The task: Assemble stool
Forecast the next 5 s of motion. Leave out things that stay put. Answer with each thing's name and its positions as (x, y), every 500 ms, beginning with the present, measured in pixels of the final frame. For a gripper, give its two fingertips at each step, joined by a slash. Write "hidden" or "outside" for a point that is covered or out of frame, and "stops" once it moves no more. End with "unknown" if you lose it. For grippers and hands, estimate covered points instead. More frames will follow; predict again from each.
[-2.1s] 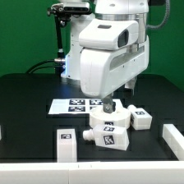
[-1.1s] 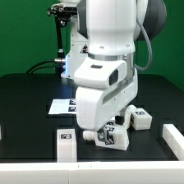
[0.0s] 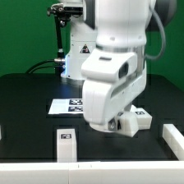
white stool leg: (117, 122) (92, 118) (66, 114) (54, 114) (54, 115) (53, 116) stops
gripper: (114, 125)/(121, 119) (79, 99)/(89, 95) (67, 103)/(78, 99) (47, 119)/(59, 116) (43, 120)/(63, 115) (54, 102)/(83, 95) (59, 103)/(89, 97) (72, 114)/(98, 108) (77, 119)/(103, 113) (79, 126)/(104, 119) (85, 124)/(98, 121)

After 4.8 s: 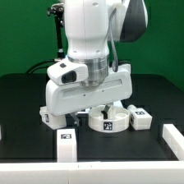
round white stool seat: (109, 119) (107, 119) (125, 121) (136, 133) (147, 144) (153, 151) (154, 152) (153, 151) stops
gripper: (80, 126)/(103, 120) (87, 124)/(100, 121) (102, 125)/(116, 122) (122, 147)/(138, 144) (122, 150)/(138, 147) (126, 157)/(143, 155) (122, 157)/(146, 155) (119, 134)/(154, 131) (124, 128)/(158, 126) (128, 113)/(159, 111) (134, 113)/(161, 112)

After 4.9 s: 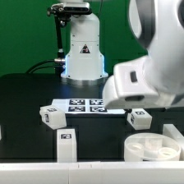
white stool leg: (140, 117) hidden hidden hidden hidden (143, 99) (153, 98) (163, 96) (170, 96) (169, 107) (164, 117)
gripper: (132, 112)/(160, 110) (132, 114)/(159, 113) (130, 118)/(156, 118) (128, 120)/(148, 120) (129, 114)/(143, 114) (134, 105)/(149, 104) (148, 89)/(165, 87) (157, 94)/(176, 92) (160, 90)/(179, 88) (160, 99)/(178, 97) (155, 110)/(173, 109)

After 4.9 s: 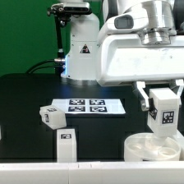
white stool leg: (163, 116) (166, 121) (169, 127) (170, 130) (170, 131) stops
gripper: (153, 110)/(172, 108) (161, 115)/(179, 114) (162, 119)/(180, 118) (162, 125)/(179, 123) (155, 126)/(182, 123) (152, 126)/outside (158, 128)/outside (154, 124)/outside (154, 122)/outside (154, 126)/outside (161, 125)/(182, 125)

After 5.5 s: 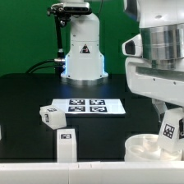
white stool leg: (173, 133) (175, 134) (177, 135) (177, 135) (177, 135) (177, 135) (177, 135) (177, 135) (176, 135) (174, 136) (175, 136)
gripper: (169, 124)/outside (173, 123)/(180, 130) (178, 124)/(182, 133) (172, 114)/outside (174, 110)/outside (171, 114)/outside (173, 118)/outside (182, 126)/outside (182, 132)/(182, 123) (176, 130)/outside (170, 130)/outside

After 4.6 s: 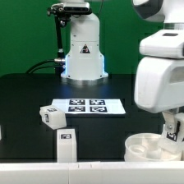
white stool leg: (173, 136) (175, 136) (172, 137) (170, 136) (168, 136) stops
gripper: (173, 131)/outside (170, 130)/outside (163, 129)/(182, 131) (162, 127)/(177, 132) (172, 125)/(176, 132) (169, 122)/(181, 132) (162, 115)/outside (160, 107)/outside (152, 111)/outside (158, 113)/(180, 105) (162, 117)/(163, 108)

